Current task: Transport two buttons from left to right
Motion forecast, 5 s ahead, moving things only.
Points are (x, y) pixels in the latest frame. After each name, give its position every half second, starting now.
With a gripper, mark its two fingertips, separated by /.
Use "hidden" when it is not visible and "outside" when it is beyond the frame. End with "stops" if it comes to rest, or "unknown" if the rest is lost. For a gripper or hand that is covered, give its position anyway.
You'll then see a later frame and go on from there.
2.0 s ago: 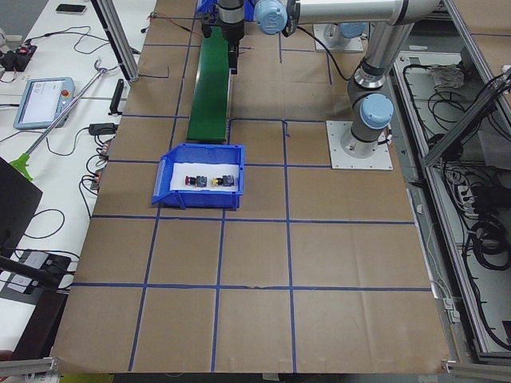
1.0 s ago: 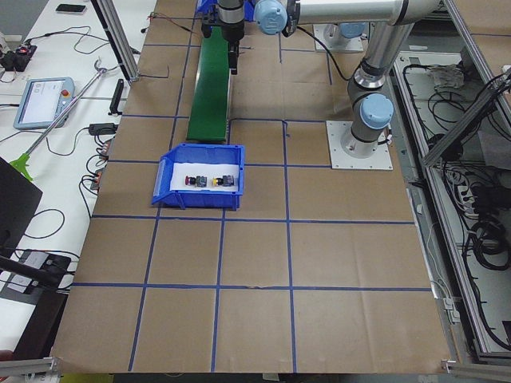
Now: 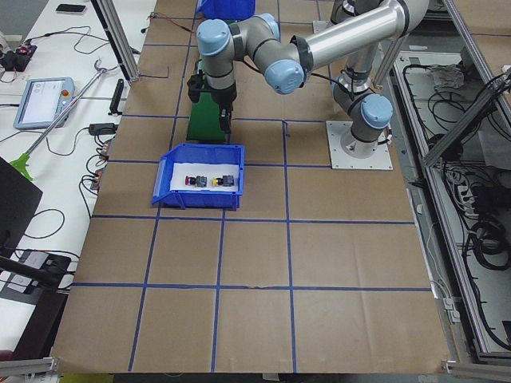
yellow push button: (223, 181) (223, 181) (223, 181) (223, 181) (223, 181) (223, 181) (221, 178) (215, 166) (209, 154) (208, 137) (208, 120)
robot's left gripper: (228, 129)/(230, 108) (221, 161)/(222, 140) (212, 176)/(214, 156) (218, 185)/(219, 166) (222, 187)/(223, 169) (222, 185)/(223, 174) (218, 183)/(219, 175) (211, 171)/(212, 163) (204, 148)/(206, 139) (205, 118)/(207, 110) (207, 105)/(209, 98)

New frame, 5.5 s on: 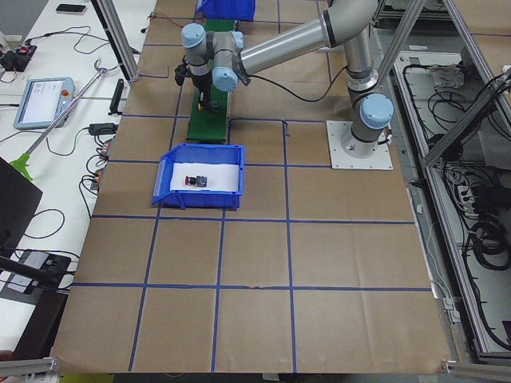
yellow push button: (208, 105) (208, 104) (208, 103) (208, 101) (208, 98) hidden hidden hidden hidden (211, 78) (212, 74)
robot's left gripper: (208, 114)/(209, 107) (206, 114)/(208, 101) (202, 109)/(204, 94) (194, 106)/(197, 88) (190, 133)/(195, 114) (189, 165)/(194, 144) (187, 173)/(192, 152) (189, 180)/(193, 160) (194, 186)/(198, 167) (195, 189)/(199, 170) (195, 187)/(197, 173)

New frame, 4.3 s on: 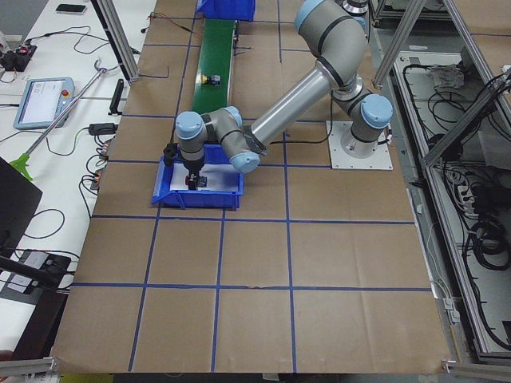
yellow push button: (211, 80) (211, 76) (212, 72) (212, 68) hidden hidden hidden hidden hidden hidden hidden
red push button: (196, 181) (196, 181) (194, 179) (196, 169) (197, 148) (198, 126) (202, 122) (205, 118) (209, 115) stops
robot's left gripper: (195, 189)/(199, 170) (195, 188)/(198, 171) (193, 184)/(195, 175) (194, 174)/(196, 165) (197, 157)/(199, 148) (197, 127)/(198, 119) (204, 104)/(204, 97) (205, 114)/(205, 107) (210, 121)/(209, 114) (210, 122)/(209, 112) (207, 116)/(205, 100)

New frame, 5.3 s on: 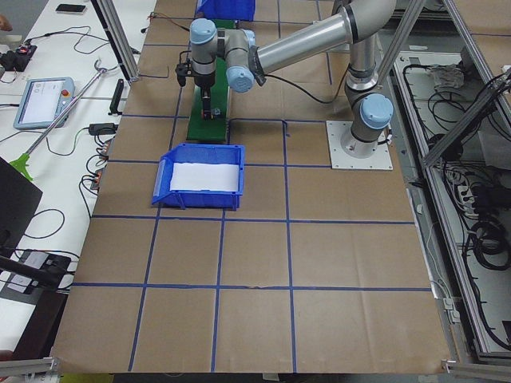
red push button: (211, 113) (212, 107) (212, 104) (212, 100) (212, 96) (213, 93) (213, 89) (214, 86) (214, 82) (214, 79) (215, 76)
robot's left gripper: (211, 104)/(210, 87) (232, 79)/(232, 63) (245, 69)/(246, 53) (245, 68)/(246, 52) (245, 69)/(246, 53) (245, 69)/(246, 53) (244, 70)/(245, 54) stops
robot's right gripper: (229, 4)/outside (215, 22)/(217, 11) (213, 35)/(216, 25) (215, 41)/(217, 32) (214, 33)/(215, 28) (207, 2)/outside outside outside outside (234, 1)/outside (235, 3)/outside

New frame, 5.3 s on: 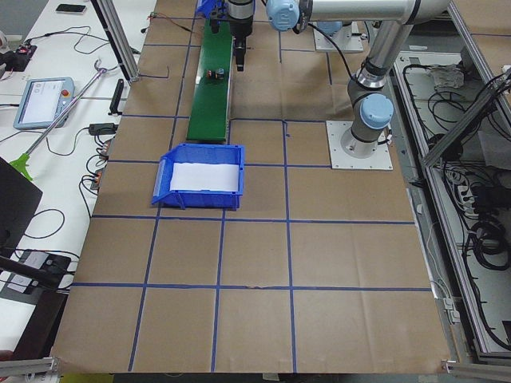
red push button: (215, 74) (215, 71) (216, 68) (216, 64) (216, 60) (217, 57) (217, 54) (217, 50) (218, 47) (218, 44) (218, 42)
robot's right gripper: (234, 1)/outside outside outside outside (206, 3)/outside (208, 12)/(209, 2) (209, 19)/(211, 10) (211, 25)/(212, 15) (215, 29)/(216, 20) (218, 35)/(219, 25) (219, 41)/(220, 32)

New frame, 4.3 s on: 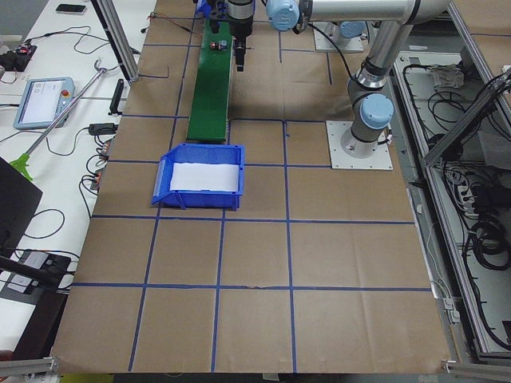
robot's right gripper: (217, 33)/(219, 23) (219, 39)/(220, 30) (220, 45)/(221, 36) (223, 45)/(223, 37) (220, 29)/(220, 24) outside outside outside outside (219, 3)/outside (217, 2)/outside

